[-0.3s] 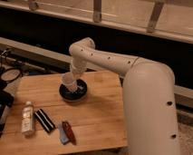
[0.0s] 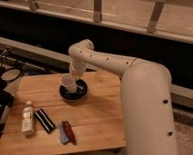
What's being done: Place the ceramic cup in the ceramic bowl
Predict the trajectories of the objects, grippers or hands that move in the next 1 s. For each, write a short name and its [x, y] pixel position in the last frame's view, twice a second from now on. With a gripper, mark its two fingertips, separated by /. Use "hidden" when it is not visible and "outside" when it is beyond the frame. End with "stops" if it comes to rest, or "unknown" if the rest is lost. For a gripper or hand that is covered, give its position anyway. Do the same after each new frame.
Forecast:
robot's right gripper: [74, 80]/[76, 80] [70, 83]/[78, 81] [64, 84]/[83, 80]

